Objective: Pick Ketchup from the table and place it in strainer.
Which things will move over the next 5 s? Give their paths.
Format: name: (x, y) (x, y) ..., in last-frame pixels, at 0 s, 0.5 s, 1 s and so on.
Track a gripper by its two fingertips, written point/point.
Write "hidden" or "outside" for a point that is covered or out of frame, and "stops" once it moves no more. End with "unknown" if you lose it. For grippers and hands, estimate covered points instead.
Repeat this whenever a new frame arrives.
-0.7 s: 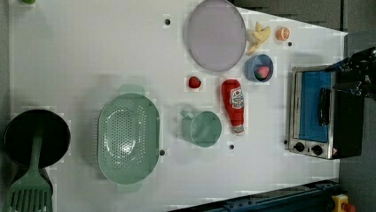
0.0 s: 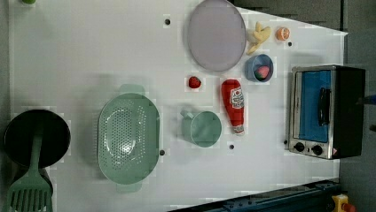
red ketchup bottle: (234, 104) (234, 104) (234, 104) (234, 104) (234, 104) (234, 104) (237, 104) (271, 103) (302, 97) (268, 106) (210, 119)
black robot gripper: (358, 101)/(374, 104) (301, 104)/(328, 107) (270, 110)/(293, 110) (250, 114)/(271, 114) (232, 118)/(250, 117) (226, 114)/(243, 113) (231, 110)/(244, 110) (264, 109)/(280, 109) (292, 105)/(309, 105) (258, 114)/(275, 115) (200, 127)/(217, 127)

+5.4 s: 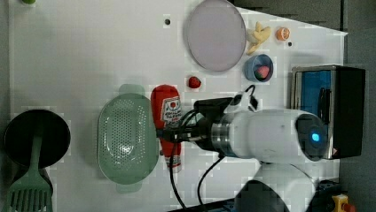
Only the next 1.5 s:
red ketchup bottle: (167, 124) (149, 122) (135, 124) (126, 129)
black robot gripper: (157, 134)/(175, 134) (137, 127)/(155, 127) (131, 125)/(153, 125) (136, 125)/(162, 126)

